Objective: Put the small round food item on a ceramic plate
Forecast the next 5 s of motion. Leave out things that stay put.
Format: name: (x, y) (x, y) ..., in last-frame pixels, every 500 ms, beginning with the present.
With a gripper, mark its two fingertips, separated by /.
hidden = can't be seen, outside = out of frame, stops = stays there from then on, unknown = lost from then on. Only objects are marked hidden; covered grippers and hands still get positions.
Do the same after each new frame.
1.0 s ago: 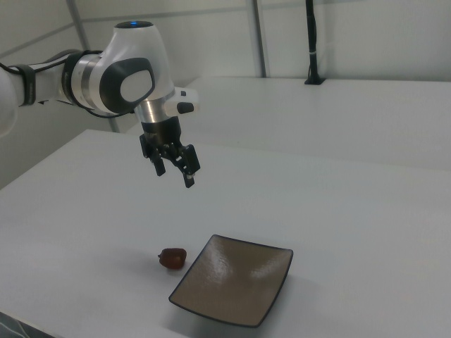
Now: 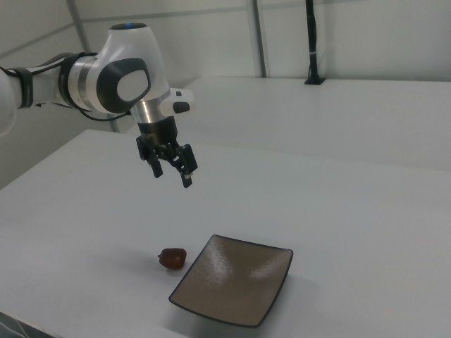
small reddish-brown fruit: (173, 258) (173, 258) (173, 258) (173, 258) (173, 258) (173, 258) (173, 258) (173, 254) (173, 248) (166, 241) (189, 254)
gripper: (188, 185)/(161, 177) (188, 186)/(161, 177) (189, 188)/(163, 178) (189, 198)/(168, 185) (184, 220)/(181, 198) (175, 240)/(182, 217) (169, 259)/(177, 235) (172, 270)/(177, 251) (176, 259)/(176, 254) (165, 250)/(163, 246) (187, 251)/(180, 249)

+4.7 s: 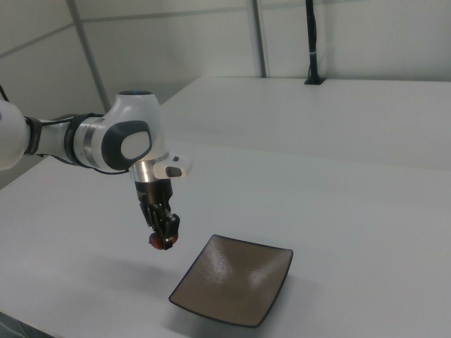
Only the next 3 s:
small reddish-brown fruit: (163, 239) (199, 261) (235, 282) (249, 290) stops
gripper: (166, 249)/(162, 245) (201, 255)/(193, 252) (229, 256)/(201, 248) (226, 239)/(198, 229) (197, 194)/(170, 182) (169, 185)/(141, 177) (170, 187)/(143, 181)

